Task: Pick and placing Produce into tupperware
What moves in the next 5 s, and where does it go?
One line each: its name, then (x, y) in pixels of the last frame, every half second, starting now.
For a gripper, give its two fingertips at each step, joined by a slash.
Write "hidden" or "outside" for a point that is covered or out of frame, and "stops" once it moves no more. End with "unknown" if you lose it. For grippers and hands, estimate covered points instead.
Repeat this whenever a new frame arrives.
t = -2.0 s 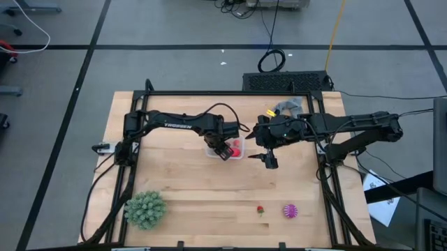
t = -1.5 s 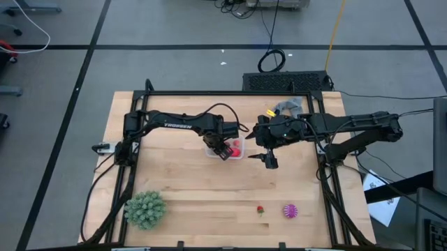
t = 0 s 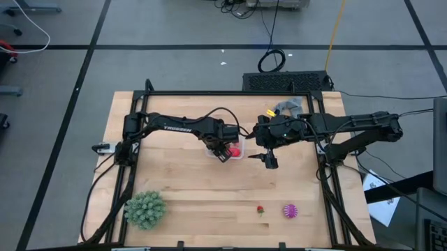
robot's left gripper: (213, 145)/(218, 151) (212, 142)/(220, 151) (204, 121)/(214, 131) (182, 116)/(194, 126) stops
robot's right gripper: (248, 156)/(246, 139) (248, 156)/(246, 139) (255, 163)/(251, 147) (265, 195)/(258, 179) (268, 205)/(262, 190) (264, 212)/(258, 197) (264, 216)/(259, 201) stops

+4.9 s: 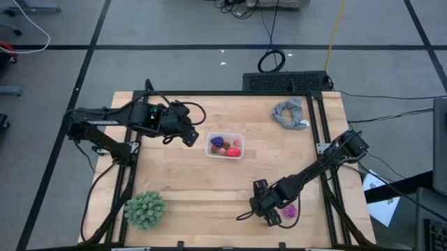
robot's right gripper: (262, 214)/(258, 202) (261, 213)/(257, 204) (260, 212)/(257, 203) (260, 211)/(257, 203) (261, 210)/(258, 202) (260, 211)/(257, 203) (260, 210)/(258, 204) (259, 209)/(258, 205) (258, 207)/(257, 202) (253, 200)/(251, 195) (237, 173)/(236, 168)

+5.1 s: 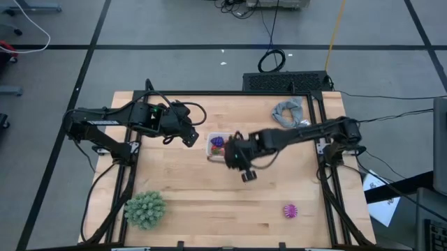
robot's right gripper: (234, 166)/(232, 161) (228, 142)/(227, 137) (226, 145)/(225, 141) (225, 145)/(224, 140) (230, 147)/(229, 143) (230, 148)/(229, 143) (230, 148)/(229, 144) (230, 149)/(229, 144) (231, 148)/(229, 141) (237, 142)/(237, 134) (265, 171)/(264, 162)

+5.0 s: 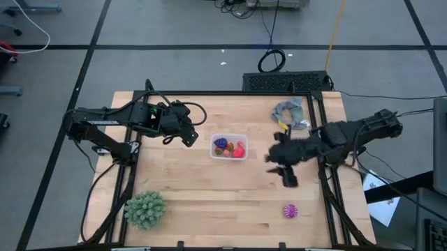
robot's right gripper: (265, 171)/(264, 162) (287, 196)/(287, 188) (294, 204)/(297, 197) (298, 216)/(303, 212) (301, 215)/(306, 210) (301, 217)/(305, 210) (304, 221)/(311, 213) (293, 222)/(299, 215) (295, 216)/(301, 208) (292, 214)/(299, 206) (291, 213)/(298, 205)

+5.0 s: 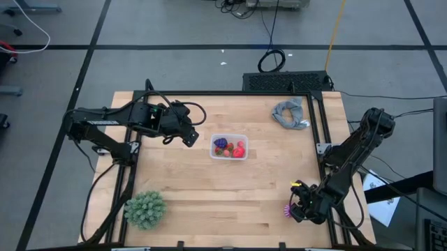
purple striped onion: (291, 211) (291, 211) (291, 211) (291, 211) (291, 211) (291, 211) (280, 203) (269, 195) (257, 183) (248, 157) (242, 139)
robot's right gripper: (291, 213)/(298, 205) (288, 213)/(294, 206) (288, 212)/(295, 205) (289, 212)/(295, 204) (289, 212)/(295, 204) (289, 211)/(295, 204) (284, 209)/(289, 202) (267, 200)/(269, 192) (254, 192)/(251, 182) (244, 165)/(242, 155) (233, 142)/(233, 131)

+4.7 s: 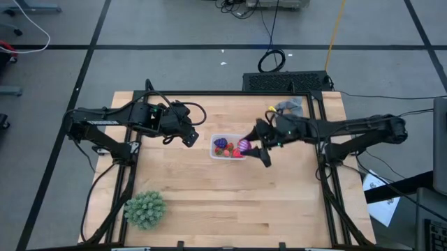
purple striped onion: (244, 146) (241, 134) (238, 130) (236, 138) hidden hidden hidden hidden hidden hidden hidden
robot's right gripper: (241, 153)/(240, 143) (230, 135)/(231, 124) (234, 135)/(236, 124) (233, 146)/(234, 136) (233, 149)/(234, 139) stops

